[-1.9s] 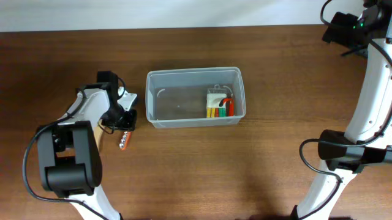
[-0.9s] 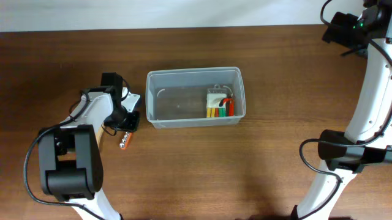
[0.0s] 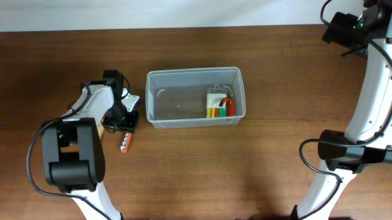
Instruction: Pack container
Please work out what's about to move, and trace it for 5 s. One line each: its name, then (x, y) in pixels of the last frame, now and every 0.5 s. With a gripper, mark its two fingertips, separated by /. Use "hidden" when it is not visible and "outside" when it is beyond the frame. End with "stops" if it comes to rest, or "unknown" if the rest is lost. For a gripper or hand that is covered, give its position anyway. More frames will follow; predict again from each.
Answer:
orange rail of metal sockets: (128, 136) (118, 100) (140, 73) (171, 82) (174, 95) (175, 102) (180, 107) (189, 109) stops
robot's left gripper: (129, 132)/(132, 132) (120, 94)/(124, 95) (142, 65)/(146, 65) (173, 74)/(176, 74) (176, 89)/(179, 90) (176, 99)/(180, 100) (173, 98)/(184, 100) (158, 77)/(171, 79) (99, 62)/(117, 61) (104, 77)/(120, 76) (100, 112)/(115, 110)

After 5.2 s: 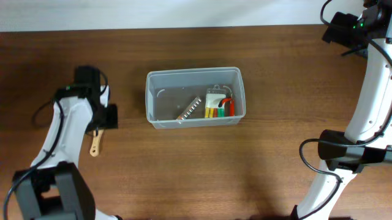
orange scraper with wooden handle: (101, 129) (101, 129) (101, 129) (99, 128) (94, 120) (92, 101) (116, 66) (187, 66) (202, 85) (201, 99) (193, 106)
robot's left gripper: (99, 126)/(114, 124) (77, 140)/(97, 134) (91, 142)/(110, 139) (96, 142)/(103, 141) (98, 141)/(101, 140) (86, 114)/(89, 114) (110, 75)/(114, 75) (180, 77)/(183, 81) (188, 93)/(190, 97) (190, 103)/(191, 106) (189, 95)/(194, 109)

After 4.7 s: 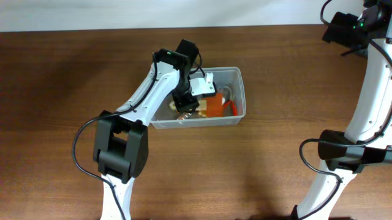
robot's left gripper: (189, 99)/(192, 111) (187, 77)/(195, 93) (98, 40)/(132, 44) (60, 54)/(94, 47) (60, 54)/(94, 47) (56, 51)/(91, 44) outside/(51, 94) (63, 139)/(101, 130) (95, 142)/(128, 140) (100, 146)/(131, 144) (100, 148)/(131, 145)

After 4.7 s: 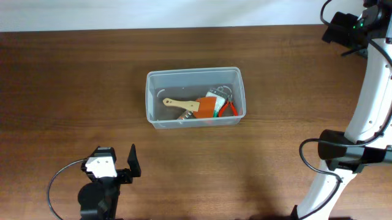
robot's left gripper: (101, 147)/(132, 146) (94, 149)/(126, 145) stops
robot's right gripper: (332, 36)/(367, 50) (332, 36)/(367, 50) (332, 36)/(367, 50) (332, 36)/(367, 50) (340, 32)/(377, 48) (391, 55)/outside (355, 86)/outside (310, 107)/(351, 112) (292, 126)/(327, 129) (287, 131)/(319, 134) (280, 133)/(311, 134)

